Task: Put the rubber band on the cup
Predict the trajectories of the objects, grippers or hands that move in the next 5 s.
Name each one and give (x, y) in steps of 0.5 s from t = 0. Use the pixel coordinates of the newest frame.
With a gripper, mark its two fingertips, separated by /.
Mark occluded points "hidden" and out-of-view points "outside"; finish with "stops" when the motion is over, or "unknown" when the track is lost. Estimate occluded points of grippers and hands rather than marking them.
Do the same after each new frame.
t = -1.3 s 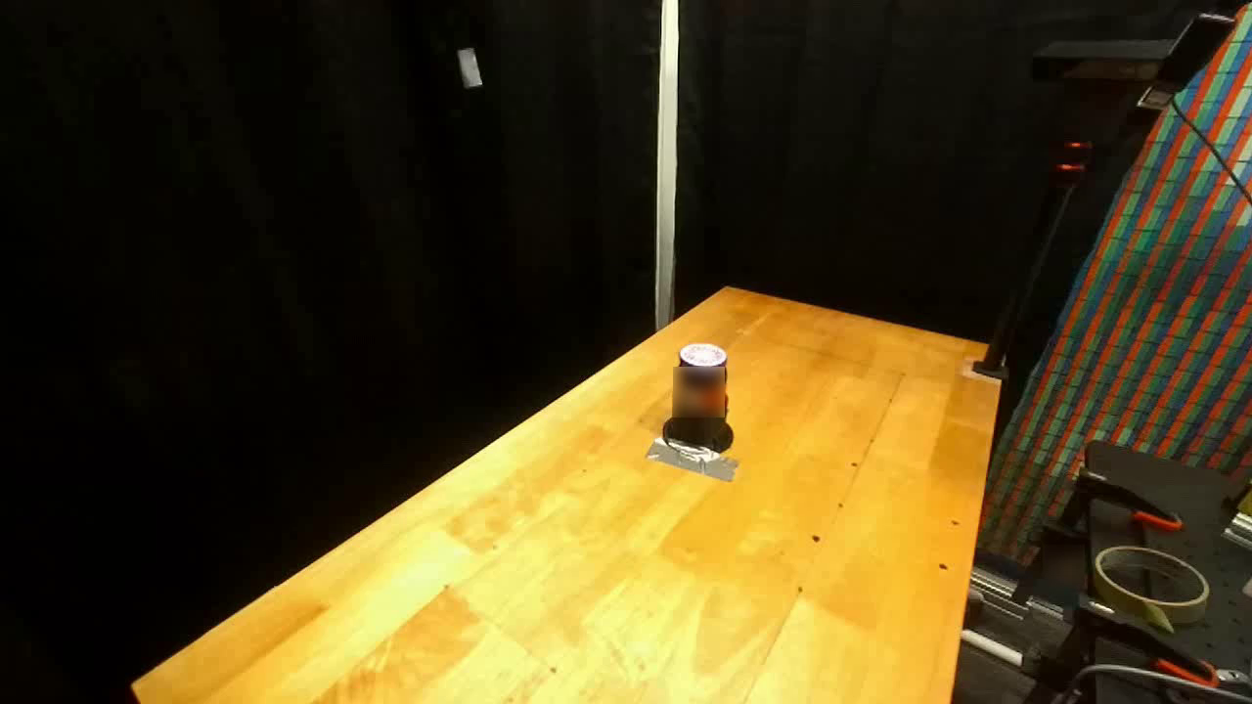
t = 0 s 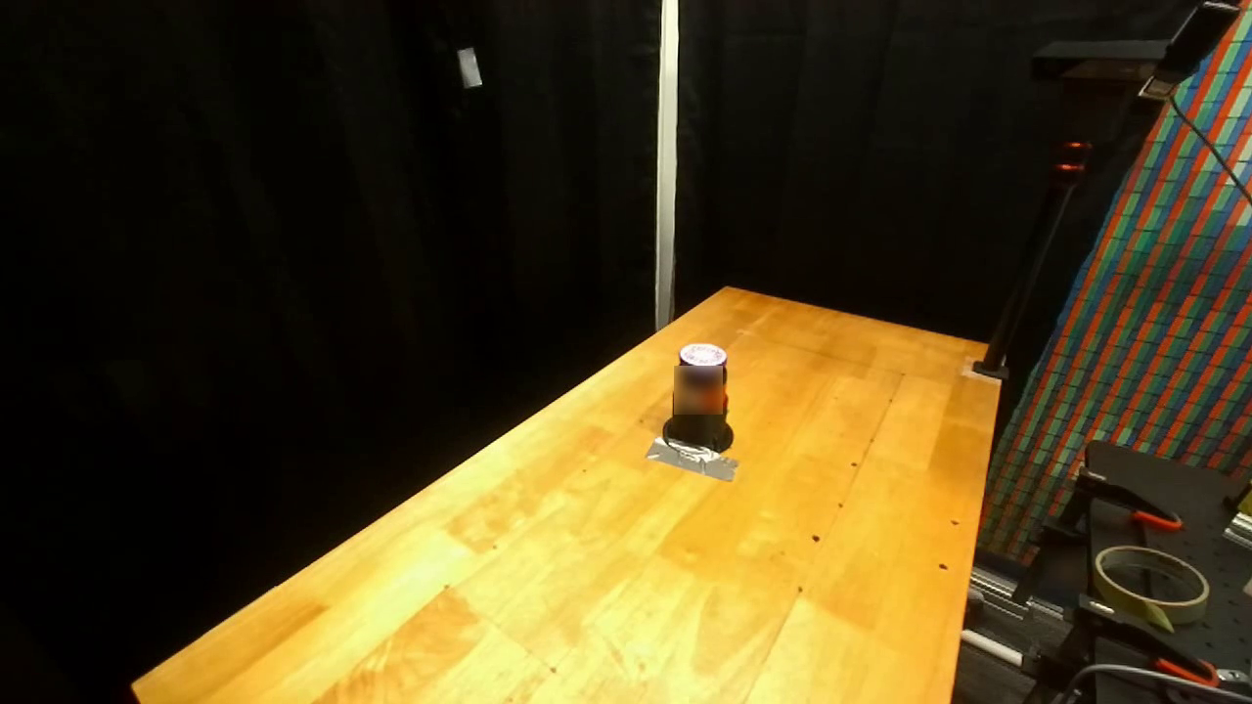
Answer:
thin rubber band: (1162, 92) (1034, 133) (866, 213) (761, 281) (712, 330) (698, 353) (691, 366) (687, 367) (690, 369) (695, 371) (701, 371)
gripper: (1150, 93)/(1136, 114) (1029, 116)/(1017, 152) (866, 200)/(848, 236) (765, 273)/(740, 302) (726, 322)/(698, 346) (710, 350)/(683, 377) (700, 352)/(674, 380) (695, 350)/(669, 379) (699, 356)/(673, 385) (714, 360)/(689, 389) (725, 361)/(700, 389)

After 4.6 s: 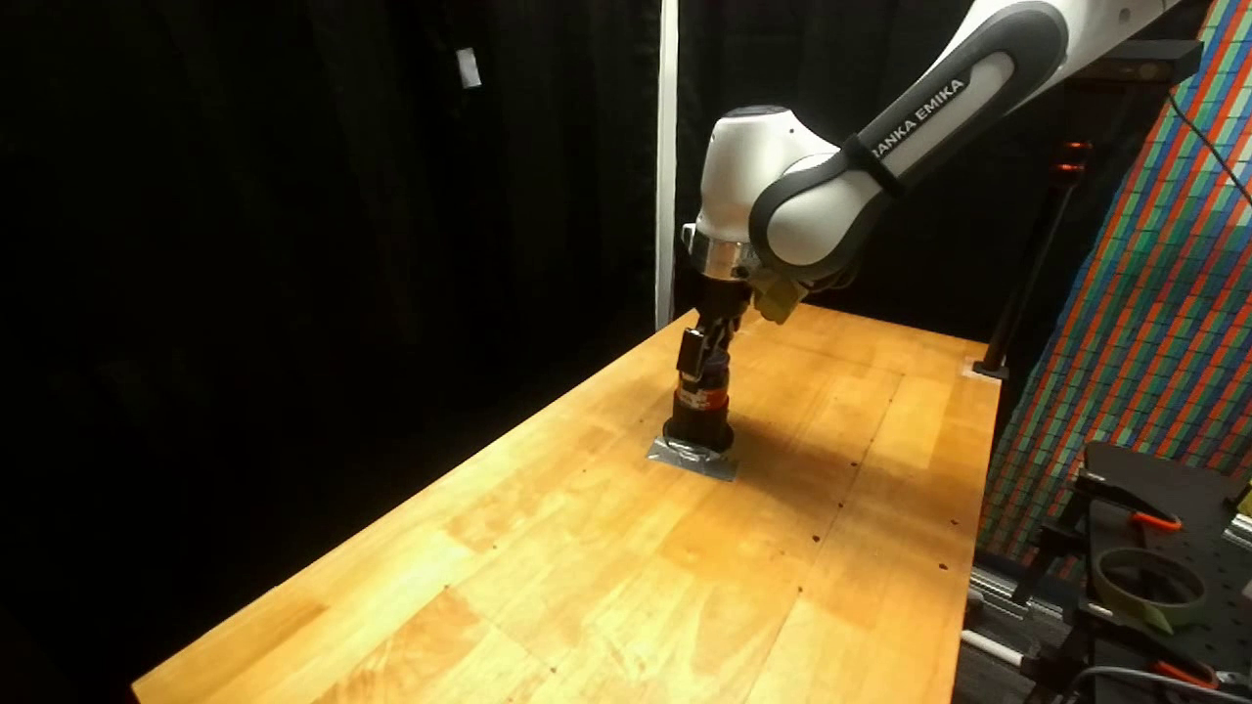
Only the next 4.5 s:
thin rubber band: (696, 372) (703, 370) (710, 370) (719, 370) stops
gripper: (717, 360)/(692, 389) (727, 362)/(702, 389) (749, 365)/(726, 392) (763, 373)/(752, 387) (766, 374)/(764, 377) (766, 380)/(765, 383) (761, 381)/(760, 384) (756, 367)/(754, 369) (758, 357)/(756, 360) (756, 353)/(754, 355)

